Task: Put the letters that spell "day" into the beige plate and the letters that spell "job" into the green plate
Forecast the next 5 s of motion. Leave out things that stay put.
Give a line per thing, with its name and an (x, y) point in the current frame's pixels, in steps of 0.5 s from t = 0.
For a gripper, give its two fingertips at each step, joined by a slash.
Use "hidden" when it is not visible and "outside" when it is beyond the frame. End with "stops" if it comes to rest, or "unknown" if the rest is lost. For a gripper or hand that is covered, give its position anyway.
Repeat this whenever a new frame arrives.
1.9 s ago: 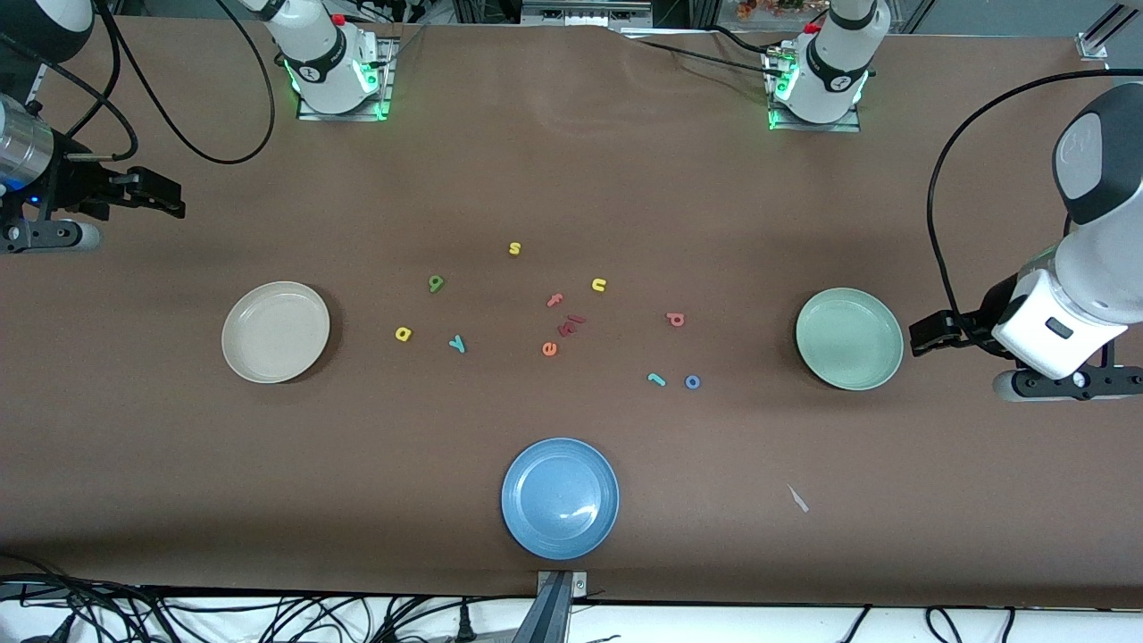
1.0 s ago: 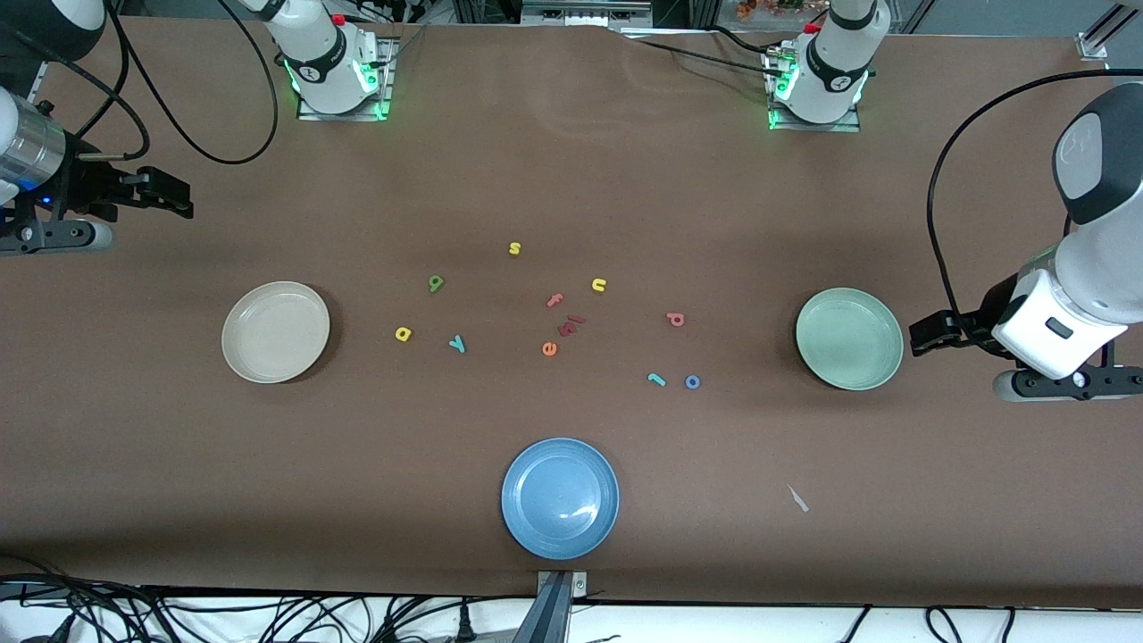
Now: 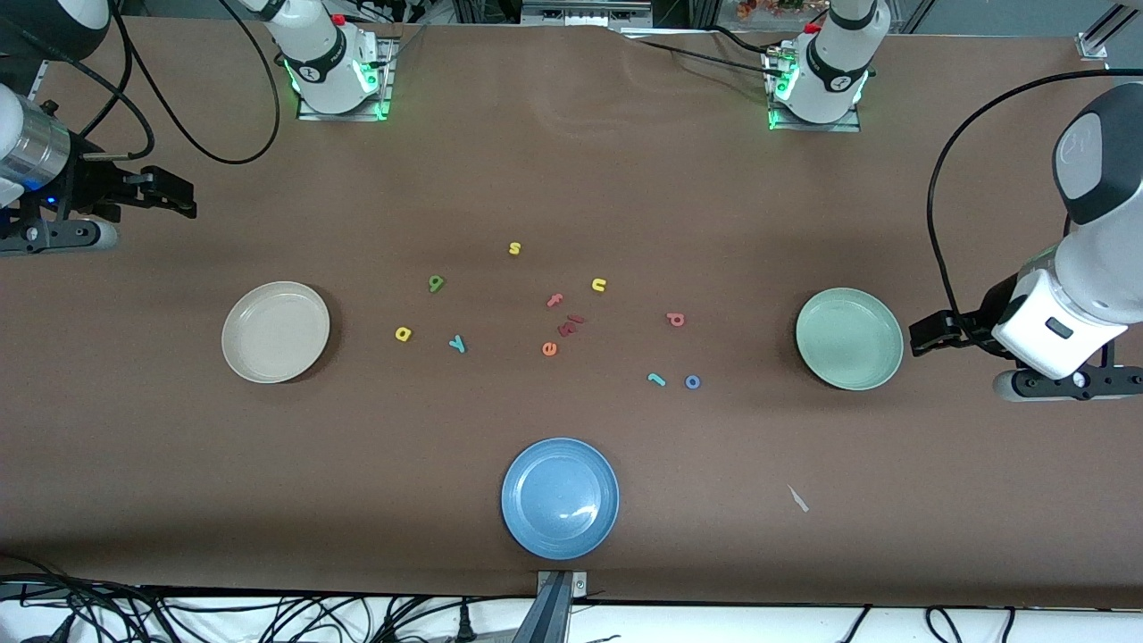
robot's left gripper: (916, 348)/(986, 346) (917, 348)/(987, 346) (909, 349)/(977, 344) (815, 337)/(879, 332) (721, 333)/(775, 322) (674, 343)/(722, 329) (657, 329)/(695, 318) (661, 323)/(692, 313) stops

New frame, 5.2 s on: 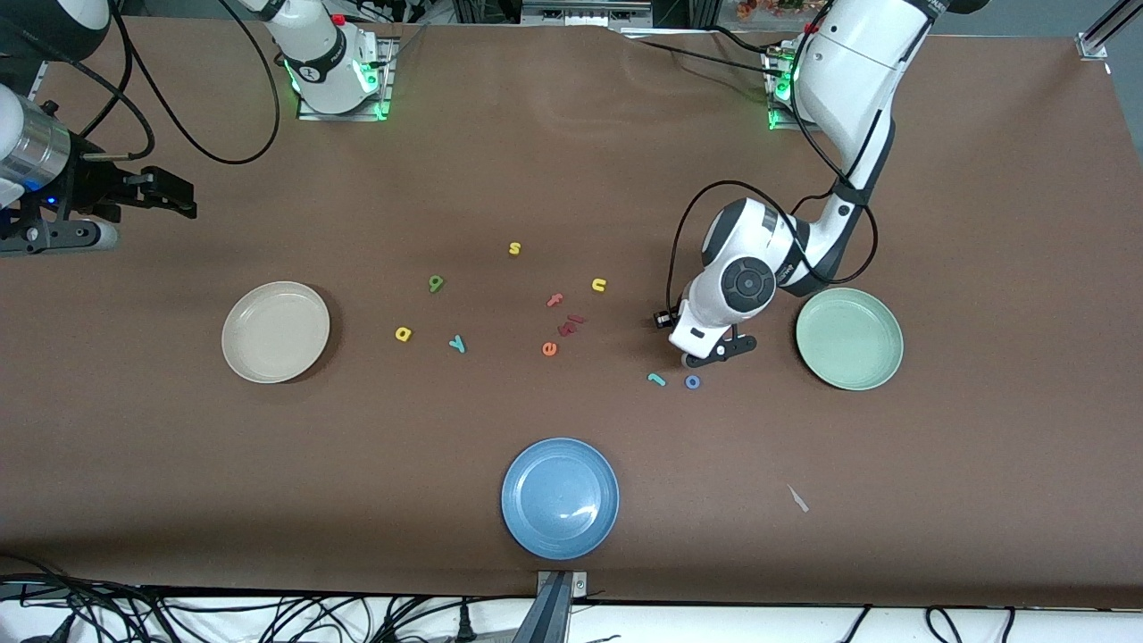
robot's left gripper: (667, 320)/(689, 313) (667, 320)/(689, 313) (666, 322)/(688, 315) (667, 321)/(686, 315) (667, 319)/(681, 314) (673, 331)/(686, 327) (778, 320)/(793, 317) (864, 313)/(879, 313) (859, 315)/(873, 315) (852, 329)/(884, 327) (770, 351)/(814, 331)
robot's right gripper: (122, 216)/(191, 212) (122, 216)/(191, 212) (122, 216)/(191, 212) (122, 216)/(191, 212) (121, 216)/(190, 212) (164, 228)/(230, 219) (271, 262)/(332, 256) (339, 308)/(394, 305) (361, 323)/(410, 322) (363, 326)/(410, 326) (366, 328)/(412, 331)

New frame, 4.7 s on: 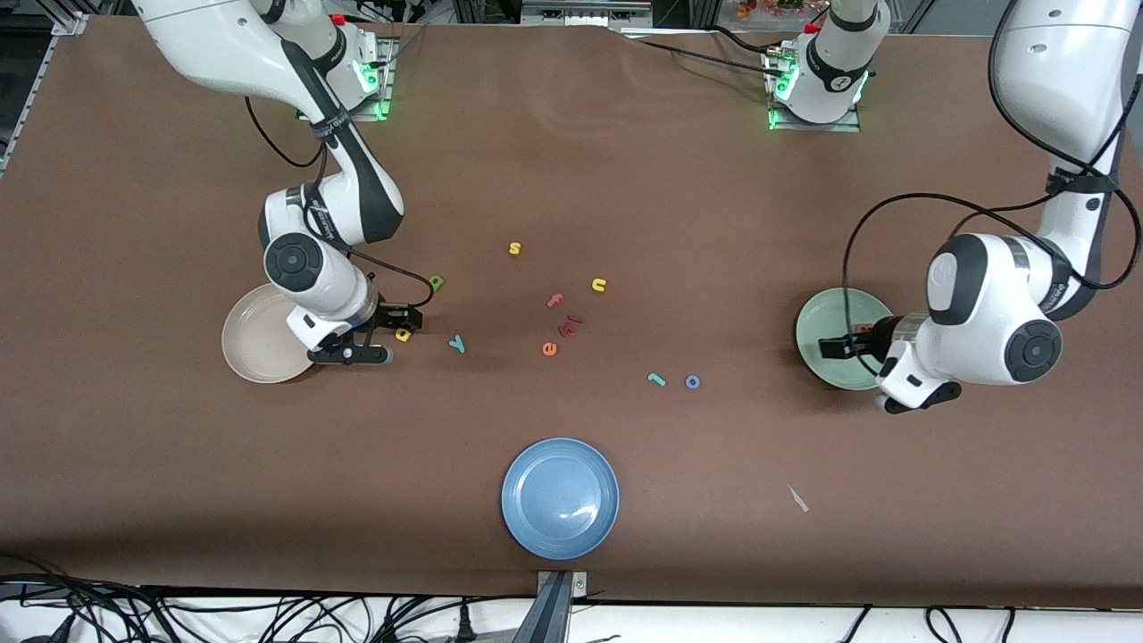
yellow letter d: (404, 334) (404, 334) (404, 334) (404, 334) (404, 334) (403, 334) (395, 336) (368, 336) hidden (312, 320) hidden
robot's left gripper: (824, 343)/(867, 333) (731, 363)/(768, 338) (712, 406)/(734, 371) (680, 409)/(706, 375) (683, 400)/(705, 373) (683, 394)/(700, 374) (677, 386)/(691, 370) (680, 383)/(692, 370) (683, 381)/(691, 372) (712, 371)/(721, 362) (796, 335)/(808, 328)
robot's right gripper: (362, 327)/(409, 328) (371, 327)/(416, 332) (377, 327)/(415, 333) (383, 329)/(412, 333) (388, 331)/(409, 334) (393, 332)/(406, 334) (392, 335)/(405, 337) (352, 334)/(366, 334) (297, 321)/(311, 318) (293, 317)/(337, 314) (374, 293)/(420, 303)

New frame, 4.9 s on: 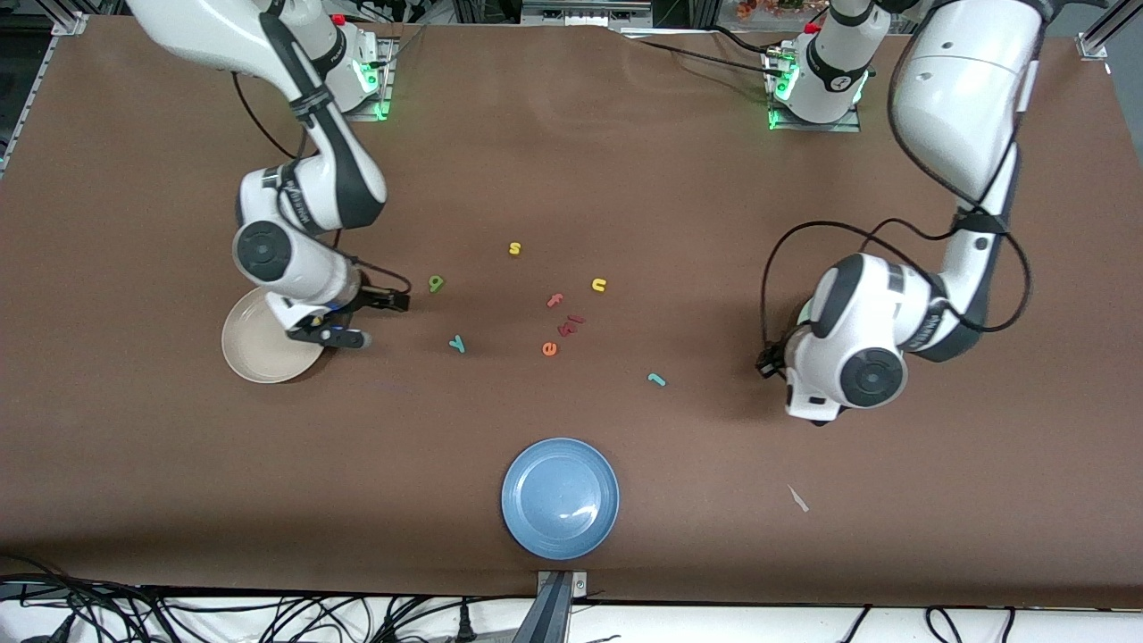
teal letter j: (655, 379) (655, 379) (655, 379) (655, 379) (655, 379) hidden hidden hidden hidden hidden (782, 341)
green letter: (436, 282) hidden hidden hidden (436, 282) (412, 290) (382, 300) (353, 310) (322, 325) (291, 339) hidden
robot's left gripper: (774, 343)/(785, 335) (827, 326)/(838, 320) (812, 328)/(839, 315) (738, 357)/(775, 323) (661, 382)/(691, 348) (648, 386)/(674, 358) (646, 392)/(670, 366) (647, 391)/(667, 369) (651, 385)/(657, 378) (664, 380)/(667, 377) (756, 354)/(760, 351)
robot's right gripper: (354, 300)/(400, 306) (397, 288)/(439, 302) (410, 276)/(450, 290) (417, 277)/(449, 288) (425, 280)/(443, 286) (428, 281)/(439, 285) (419, 286)/(432, 290) (346, 305)/(360, 306) (288, 314)/(303, 313) (270, 326)/(309, 318) (321, 332)/(370, 318)

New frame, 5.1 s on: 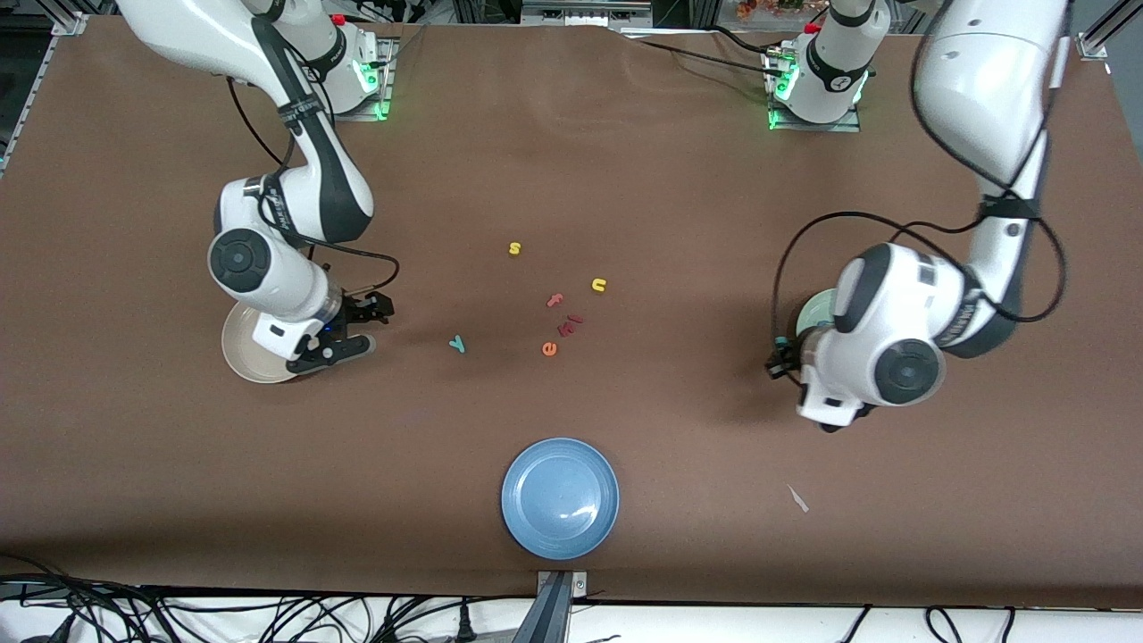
teal letter j: (782, 341) (829, 325) hidden (827, 314) stops
robot's left gripper: (778, 348)/(782, 345) (840, 318)/(844, 317) (848, 306)/(852, 305) (843, 322)/(871, 313) (874, 355)/(926, 339) (927, 361)/(990, 354) (943, 363)/(1010, 359) (948, 359)/(1017, 357) (945, 358)/(1014, 356) (946, 359)/(1015, 357) (954, 365)/(1023, 363)
robot's right gripper: (331, 334)/(380, 319) (372, 347)/(418, 329) (412, 356)/(455, 334) (427, 358)/(468, 333) (435, 360)/(469, 338) (439, 357)/(466, 340) (439, 351)/(462, 338) stops

